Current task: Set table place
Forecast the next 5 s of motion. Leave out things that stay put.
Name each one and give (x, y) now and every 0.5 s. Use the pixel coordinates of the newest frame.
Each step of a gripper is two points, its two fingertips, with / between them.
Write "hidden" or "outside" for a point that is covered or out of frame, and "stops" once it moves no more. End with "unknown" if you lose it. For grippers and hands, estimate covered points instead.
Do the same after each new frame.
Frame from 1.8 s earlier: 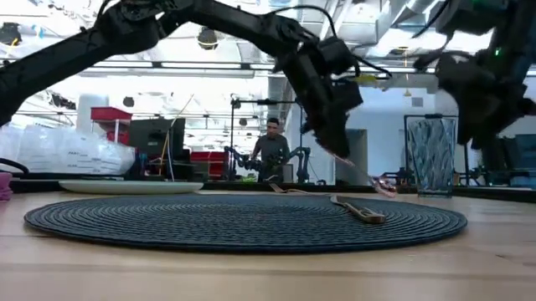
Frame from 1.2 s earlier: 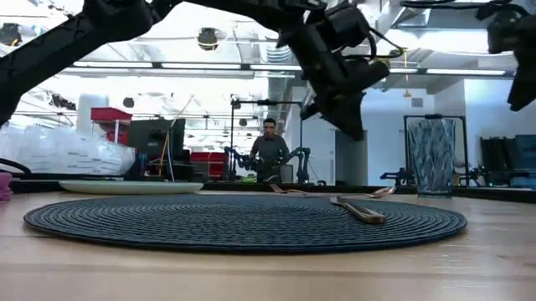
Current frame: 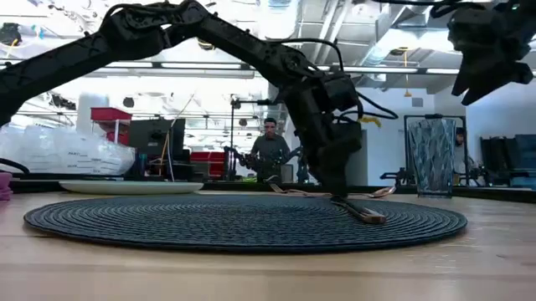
copper spoon: (352, 194) (360, 194) (335, 160) (296, 124) (325, 117) (412, 117) (399, 156) (386, 180) (385, 183) (382, 192) (382, 197)
left gripper: (339, 199)/(346, 196) (341, 199)/(347, 196) (320, 160)/(324, 158) (286, 121)/(290, 120) (317, 116)/(321, 115) (406, 125)/(412, 122) (389, 163)/(395, 161) (378, 187)/(385, 185) (378, 190)/(385, 187) (374, 199)/(379, 196) (373, 201)/(379, 199)
right gripper: (453, 94)/(463, 105) (447, 94)/(459, 104) (458, 87)/(467, 99) (502, 77)/(506, 90) outside outside outside outside outside outside outside

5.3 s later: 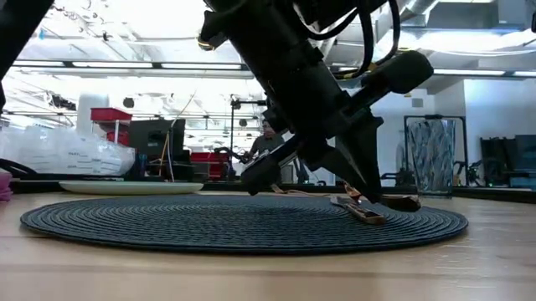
copper fork: (300, 191) (300, 191) (300, 191) (300, 191) (300, 191) (300, 191) (300, 191) (300, 191) (300, 191) (294, 190) (286, 189)
left gripper: (373, 203)/(379, 201) (365, 209)/(387, 195) (334, 155)/(353, 142) (304, 102)/(319, 88) (246, 95)/(259, 87) (211, 121)/(221, 122) (279, 143)/(285, 146) (277, 151)/(282, 152) (253, 140)/(257, 139) (234, 128)/(239, 127) (230, 128)/(234, 127)
right gripper: outside outside outside (454, 63)/(458, 66) (427, 79)/(431, 82) (384, 99)/(389, 104) (367, 101)/(372, 110) (342, 132)/(347, 137) (319, 170)/(325, 173) (304, 181)/(311, 188) (295, 174)/(301, 184)

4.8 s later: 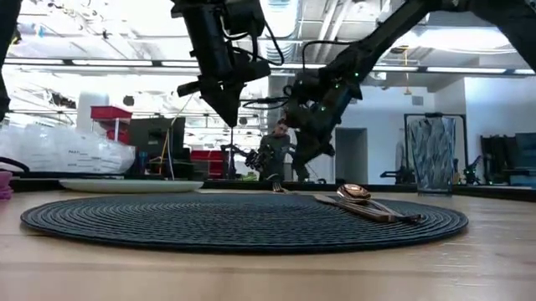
copper fork: (286, 189) (286, 189) (281, 189) (276, 189) stops
left gripper: (230, 128)/(234, 127) (230, 128)/(234, 127) (237, 125)/(242, 123) (244, 121)/(249, 119) (255, 129)/(260, 128) (280, 150)/(286, 149) (269, 134)/(282, 131) (260, 139)/(279, 137) (276, 156)/(292, 153) (274, 173)/(287, 170) (272, 182)/(286, 179)
right gripper: (294, 169)/(301, 184) (296, 181)/(300, 183) (294, 171)/(298, 174) (292, 162)/(296, 165) (333, 108)/(338, 111) (380, 92)/(384, 94) (400, 102)/(405, 105) (401, 103)/(406, 105) (398, 102)/(403, 103) stops

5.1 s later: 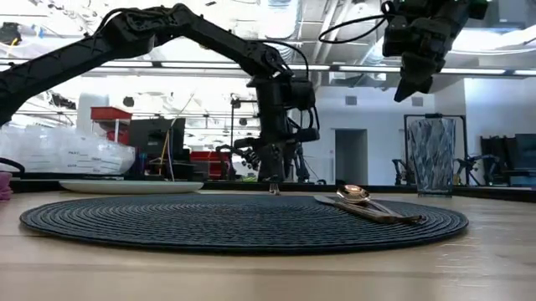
copper fork: (275, 189) (272, 189) (270, 189) (262, 159) (235, 77) (133, 62) hidden hidden hidden hidden hidden
left gripper: (271, 184)/(286, 181) (270, 187)/(280, 184) (268, 190)/(275, 188) (257, 159)/(262, 158) (232, 78)/(237, 76) (127, 60)/(131, 59) outside outside outside outside outside

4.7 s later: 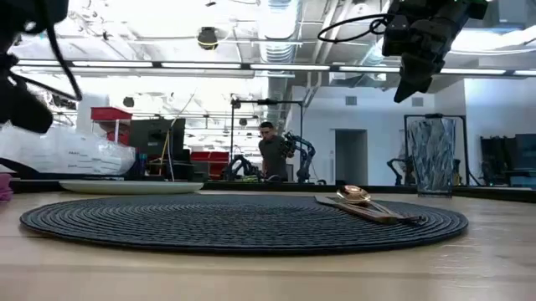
copper spoon: (377, 205) (377, 205) (377, 205) (377, 205) (380, 205) (403, 205) (431, 206) (446, 205) stops
copper knife: (360, 210) (360, 210) (360, 210) (360, 210) (361, 210) (385, 210) (414, 210) (433, 209) stops
dark round woven placemat: (245, 222) (245, 222) (245, 222) (245, 222) (248, 223) (284, 223) (326, 222) (353, 221) stops
pale green plate: (131, 186) (131, 186) (131, 186) (131, 186) (131, 186) (131, 186) (131, 186) (131, 186) (136, 187) (157, 187) (178, 188)
left gripper: outside outside (201, 145)/(211, 141) (167, 171)/(173, 169) (159, 199)/(165, 197) (184, 203)/(189, 202) (213, 197)/(220, 195) (221, 181)/(228, 179) (175, 173)/(181, 171) (173, 166)/(179, 164) (171, 161)/(178, 160)
right gripper: (394, 100)/(399, 103) (383, 104)/(387, 107) (379, 117)/(383, 121) (402, 157)/(407, 161) (410, 187)/(416, 190) (419, 200)/(425, 204) (432, 200)/(438, 204) (432, 166)/(437, 169) (412, 141)/(417, 144) (417, 142)/(422, 145) (420, 143)/(425, 146)

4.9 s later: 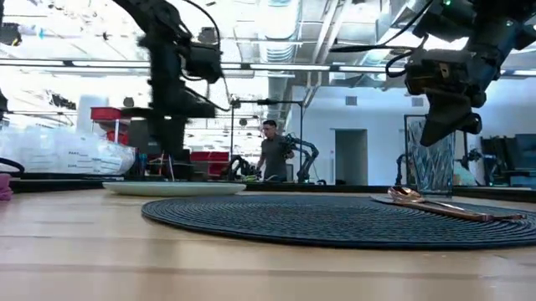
copper spoon: (446, 205) (446, 205) (446, 205) (449, 205) (455, 205) (461, 206) (466, 206) (469, 206) stops
copper knife: (433, 209) (433, 209) (433, 209) (436, 209) (444, 210) (451, 211) (456, 212) stops
dark round woven placemat: (353, 221) (353, 221) (353, 221) (356, 221) (362, 223) (369, 225) stops
pale green plate: (174, 188) (194, 188) (215, 188) (235, 186) (256, 179) (277, 173) (301, 174) (332, 186) (362, 197) stops
left gripper: (171, 161)/(178, 159) (170, 164)/(179, 162) (168, 168)/(180, 165) (175, 168)/(187, 164) (193, 165)/(201, 157) (212, 161)/(216, 150) (222, 154)/(226, 142) (221, 143)/(229, 131) (220, 131)/(231, 120) (220, 129)/(229, 121) (220, 128)/(227, 123)
right gripper: (420, 143)/(425, 146) (417, 141)/(422, 145) (414, 139)/(419, 143) (414, 139)/(419, 143) (417, 140)/(423, 144) (421, 141)/(426, 145) (429, 141)/(435, 144) (444, 138)/(450, 141) (459, 134)/(464, 138) (478, 162)/(485, 166) (486, 192)/(494, 195)

